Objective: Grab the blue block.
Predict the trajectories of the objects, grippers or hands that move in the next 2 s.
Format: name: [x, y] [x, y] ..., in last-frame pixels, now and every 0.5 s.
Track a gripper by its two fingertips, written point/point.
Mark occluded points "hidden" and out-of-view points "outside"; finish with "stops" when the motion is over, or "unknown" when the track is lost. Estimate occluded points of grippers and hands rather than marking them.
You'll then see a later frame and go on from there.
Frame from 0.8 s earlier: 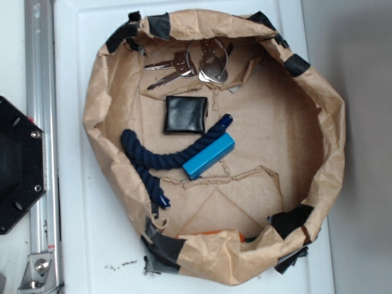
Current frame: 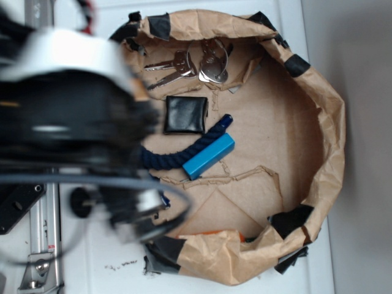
blue block: [209, 156] [209, 156] [209, 156] [207, 146] [204, 128]
black robot gripper: [119, 110]/[126, 175] [184, 111]/[198, 163] [199, 122]/[218, 167] [204, 119]/[222, 157] [202, 109]/[216, 138]

